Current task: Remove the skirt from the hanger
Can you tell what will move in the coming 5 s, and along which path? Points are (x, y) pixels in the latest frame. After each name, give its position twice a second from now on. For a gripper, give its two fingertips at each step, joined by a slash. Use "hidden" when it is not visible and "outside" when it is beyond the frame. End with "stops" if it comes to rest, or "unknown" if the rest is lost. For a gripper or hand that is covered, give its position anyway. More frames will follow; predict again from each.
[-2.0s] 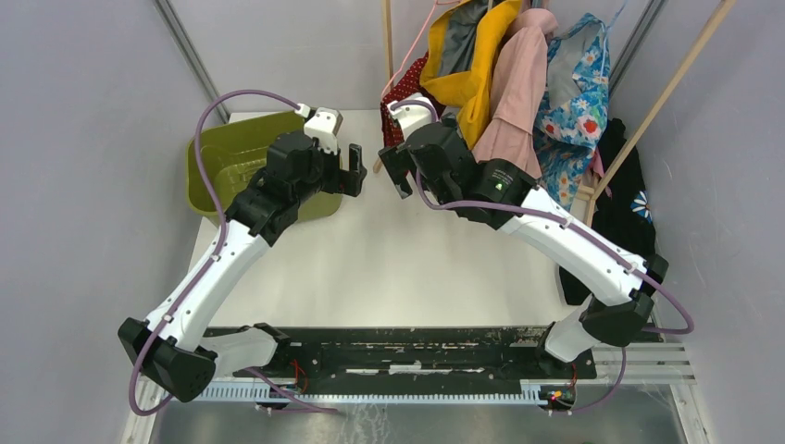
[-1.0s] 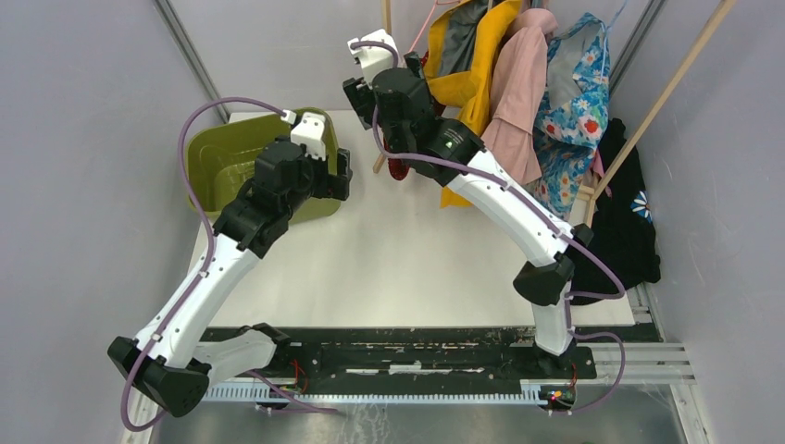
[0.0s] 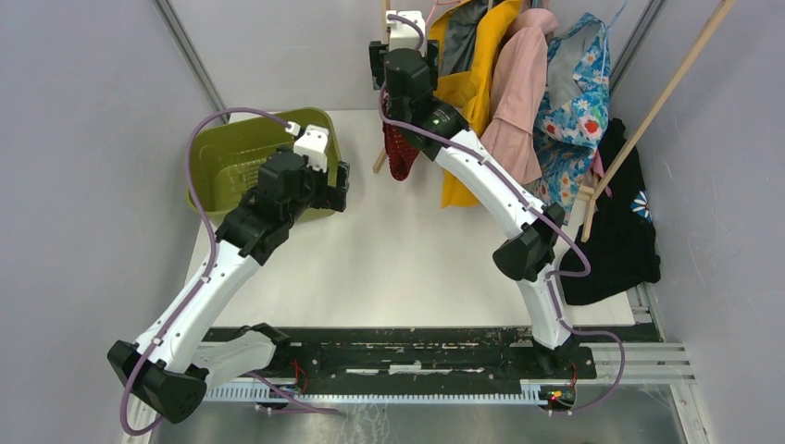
red polka-dot skirt: (405, 119) (408, 117) (412, 115) (417, 112) (421, 110) (424, 107) (424, 104) (428, 93) (432, 88) (437, 83) (437, 81)
pink wire hanger: (416, 48) hidden hidden hidden (426, 44) stops
robot's left gripper: (309, 173)/(346, 183) (310, 175)/(347, 185) (312, 177)/(348, 187) (313, 178)/(345, 188) (314, 181)/(346, 190) (315, 183)/(347, 192) stops
robot's right gripper: (390, 61)/(424, 60) (396, 51)/(425, 53) (405, 53)/(419, 54) (409, 54)/(423, 52) (413, 57)/(427, 54) (415, 53)/(429, 49) (413, 45)/(427, 41) (419, 38)/(431, 32) (424, 44)/(435, 38) (428, 40)/(438, 33) (420, 40)/(429, 32)

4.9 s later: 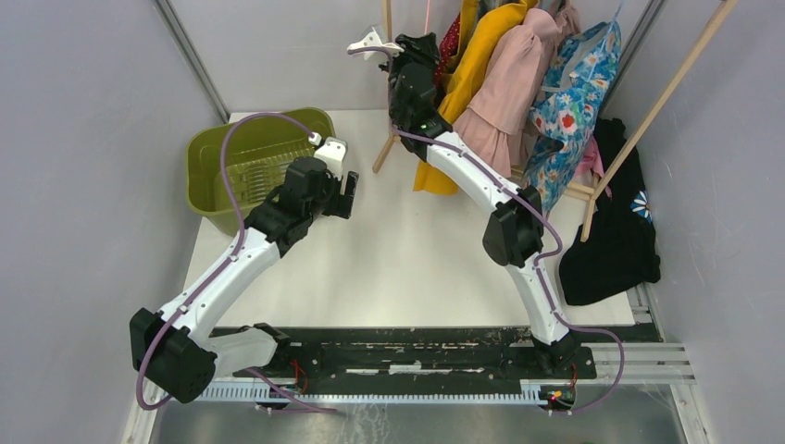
red polka-dot skirt: (437, 81) (435, 81) (431, 83) (430, 81) (430, 79) (429, 77) (390, 115) (389, 111) (399, 118) (410, 124) (415, 128)
pink wire hanger: (429, 39) (427, 39) (423, 40) (424, 38) (423, 37) (422, 36) (399, 53) (397, 52) (409, 52) (420, 56) (423, 58)
robot's right gripper: (422, 40)/(431, 32) (419, 36)/(428, 28) (411, 44)/(421, 36) (412, 39)/(421, 31) (410, 36)/(419, 28) (408, 30)/(415, 21) outside (394, 25)/(427, 17) (392, 29)/(420, 32) (429, 10)/(453, 18) (430, 12)/(445, 16)

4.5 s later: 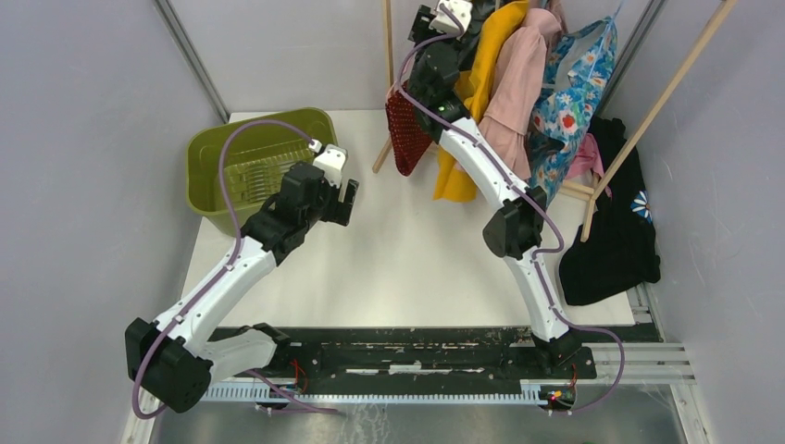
red polka-dot skirt: (410, 124) (415, 128) (421, 132) (422, 126) (423, 120) (423, 108) (422, 96) (428, 95) (434, 95) (434, 95) (423, 96)
pink wire hanger: (420, 56) (423, 58) (427, 59) hidden hidden hidden (437, 37) (440, 38) (444, 39) (446, 39) hidden
robot's right gripper: (429, 10)/(453, 18) (430, 12)/(445, 16) (434, 11)/(449, 8) (424, 19)/(437, 13) (431, 37)/(459, 37) (436, 35)/(463, 41) (428, 36)/(451, 43) (432, 62)/(452, 67) (438, 60)/(438, 60) (437, 54)/(437, 54) (417, 45)/(417, 45)

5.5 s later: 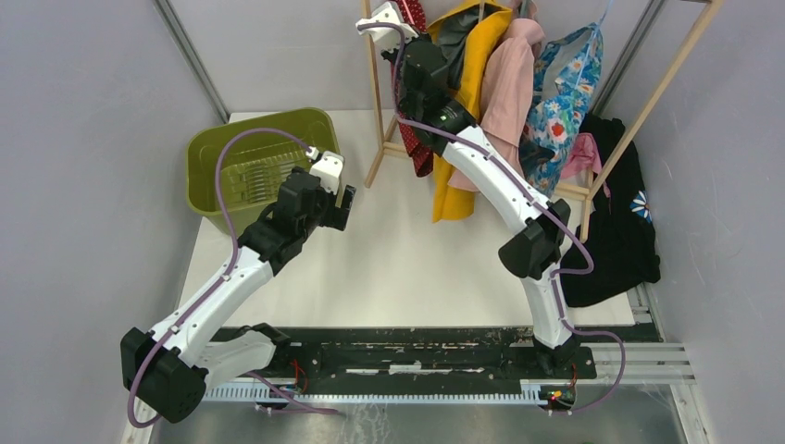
red polka-dot skirt: (417, 86) (415, 74) (405, 83) (417, 96) (418, 111) (418, 116) (419, 119) (420, 119) (407, 119) (369, 118) (344, 107)
pink wire hanger: (411, 18) (407, 10) (385, 32) (415, 27) (414, 40) (410, 42) (407, 43) (407, 43) (408, 41) (409, 37) (416, 39)
robot's left gripper: (312, 192)/(345, 204) (313, 193)/(346, 205) (317, 194)/(348, 206) (356, 166)/(387, 180) (389, 166)/(410, 187) (428, 173)/(448, 200) (413, 151)/(442, 175) (432, 147)/(459, 173) (417, 156)/(417, 156) (287, 124)/(287, 124) (225, 73)/(225, 73)
robot's right gripper: (425, 33)/(425, 33) (431, 17)/(431, 17) (409, 63)/(409, 63) (447, 51)/(447, 51) (434, 72)/(434, 72) (428, 77)/(428, 77) (432, 78)/(432, 78) (431, 79)/(431, 79) (431, 85)/(431, 85) (439, 81)/(439, 81) (442, 89)/(442, 89)

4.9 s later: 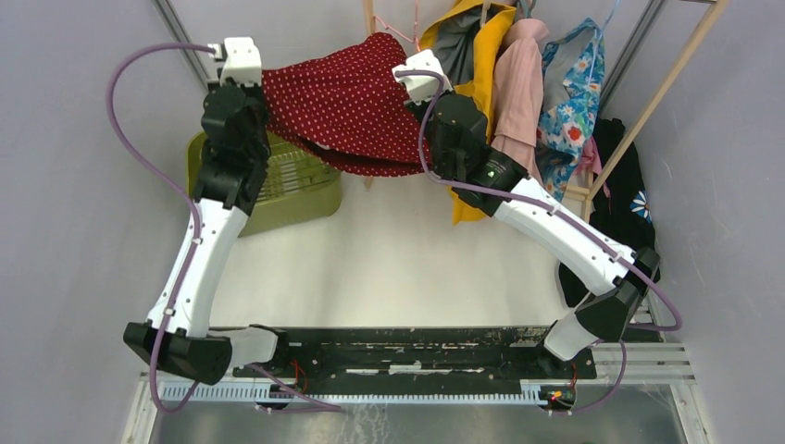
red polka-dot skirt: (346, 108) (331, 101) (267, 123) (222, 144) (221, 158) (273, 162) (276, 162) (271, 164) (264, 164) stops
pink wire hanger: (412, 39) (441, 39) (450, 38) (455, 37) (454, 37) (449, 35) (439, 34) (421, 31) (414, 33) (429, 20) (434, 18)
robot's left gripper: (231, 83)/(231, 83) (170, 66)/(170, 66) (141, 42)/(141, 42) (135, 65)/(135, 65) (246, 88)/(246, 88) (251, 129)/(251, 129) (249, 137)/(286, 134) (287, 154)/(322, 157) (304, 159)/(339, 165) (307, 168)/(341, 174) (308, 171)/(341, 178)
robot's right gripper: (441, 88)/(441, 88) (464, 86)/(464, 86) (474, 82)/(474, 82) (478, 80)/(478, 80) (475, 81)/(475, 81) (473, 82)/(473, 82) (459, 79)/(459, 79) (440, 60)/(440, 60) (429, 43)/(429, 43) (446, 22)/(446, 22) (442, 33)/(442, 33)

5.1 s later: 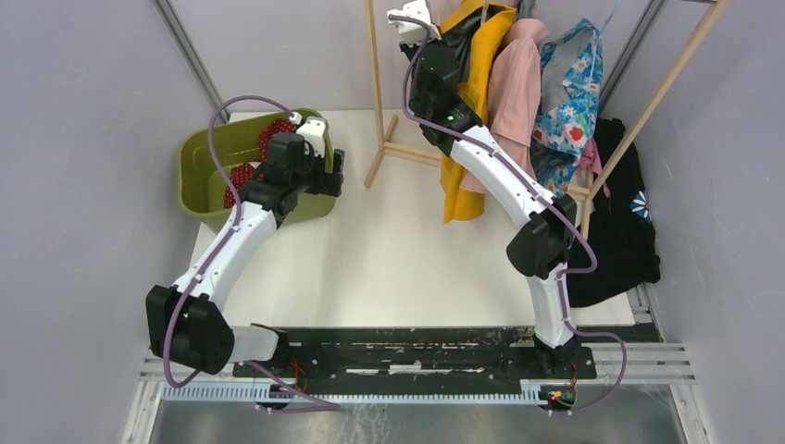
pink wire hanger: (434, 18) (431, 18) (423, 19) (407, 24) (418, 23) (422, 24) (425, 24) (417, 29) (411, 33) (433, 27) (437, 26)
robot's left gripper: (308, 171)/(341, 178) (308, 173)/(341, 180) (307, 176)/(340, 182) (307, 181)/(340, 188) (308, 183)/(341, 190) stops
robot's right gripper: (442, 34)/(442, 34) (441, 31)/(441, 31) (433, 27)/(433, 27) (415, 34)/(415, 34) (427, 32)/(427, 32) (437, 30)/(437, 30) (437, 32)/(437, 32) (425, 34)/(425, 34) (428, 40)/(428, 40) (442, 39)/(442, 39) (444, 43)/(444, 43)

